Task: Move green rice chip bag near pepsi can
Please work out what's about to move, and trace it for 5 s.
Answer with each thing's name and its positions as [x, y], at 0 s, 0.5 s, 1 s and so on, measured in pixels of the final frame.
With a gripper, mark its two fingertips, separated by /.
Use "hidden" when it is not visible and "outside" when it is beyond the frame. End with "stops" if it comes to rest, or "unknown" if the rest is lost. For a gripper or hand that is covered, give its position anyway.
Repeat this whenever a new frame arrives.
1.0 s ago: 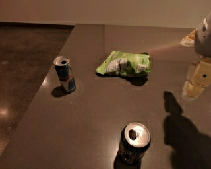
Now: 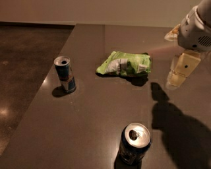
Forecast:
green rice chip bag: [125, 65] [125, 65] [125, 65] [125, 65] [125, 65] [125, 65] [125, 66] [130, 72] [136, 77] [136, 87] [133, 98]
robot gripper: [166, 38]/[170, 87] [152, 40]/[155, 84] [138, 43]/[140, 81] [129, 45]/[129, 78] [127, 46]/[126, 78] [125, 52]/[125, 74] [126, 61]/[127, 70] [132, 64]/[134, 73] [138, 67]/[144, 78] [138, 73]/[145, 86] [135, 83]/[144, 97]

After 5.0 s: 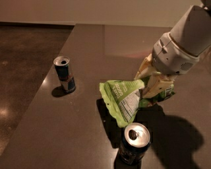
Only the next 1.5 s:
green rice chip bag: [133, 98] [129, 106] [125, 111] [128, 113]
dark blue pepsi can: [135, 144] [136, 148] [136, 150] [136, 150]
robot gripper: [135, 83]/[144, 97] [131, 90]/[140, 104] [127, 94]/[136, 109] [124, 87]/[136, 111]

